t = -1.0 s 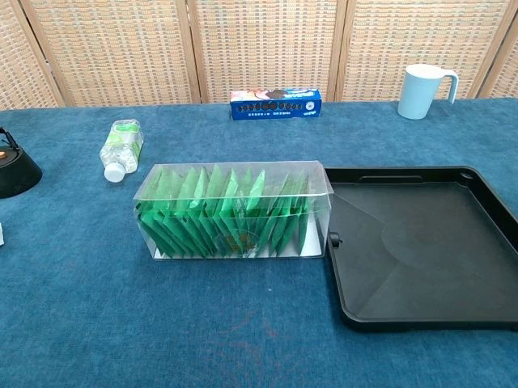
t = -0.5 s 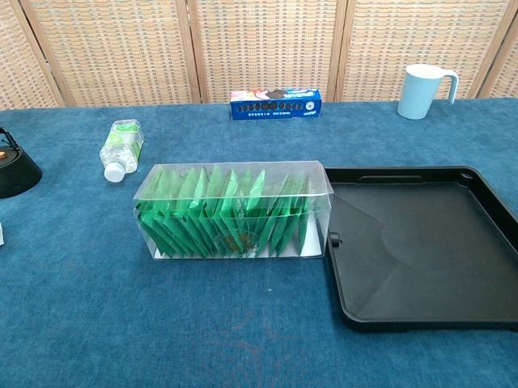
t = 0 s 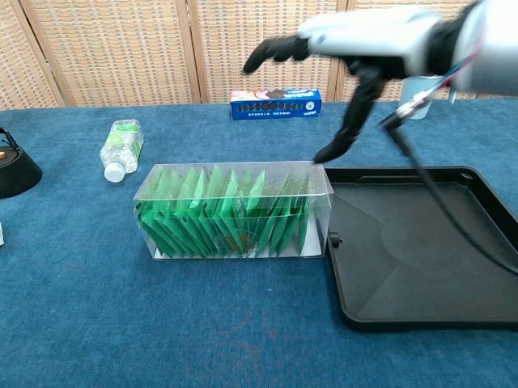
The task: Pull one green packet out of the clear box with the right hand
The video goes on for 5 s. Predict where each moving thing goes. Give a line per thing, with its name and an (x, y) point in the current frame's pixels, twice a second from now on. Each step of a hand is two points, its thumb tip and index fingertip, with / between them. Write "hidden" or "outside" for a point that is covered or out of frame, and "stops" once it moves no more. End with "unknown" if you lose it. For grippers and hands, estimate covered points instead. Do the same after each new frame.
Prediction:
clear plastic box with hinged lid: (234, 210) (234, 210) (231, 202) (230, 189) stops
five-fingered robot hand: (316, 159)/(246, 70) (277, 202)/(228, 137) (263, 175)/(236, 147) (256, 106)/(241, 87) (262, 86)/(249, 66) (254, 123)/(228, 95) (254, 181)/(218, 157) (257, 197)/(222, 175) (261, 203)/(229, 182) (260, 207)/(232, 192) (253, 204)/(243, 193)

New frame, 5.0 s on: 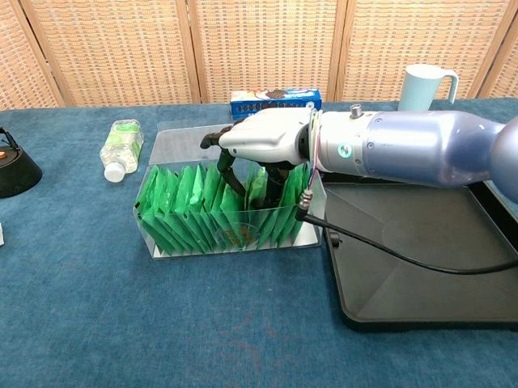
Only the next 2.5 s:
green packet: (255, 206) (247, 200) (233, 176) (262, 99) (362, 123) (394, 196)
five-fingered robot hand: (253, 204)/(243, 193) (243, 195)/(239, 187) (227, 174)/(224, 166) (266, 92)/(265, 82) (372, 121)/(365, 106) (407, 171)/(370, 139)

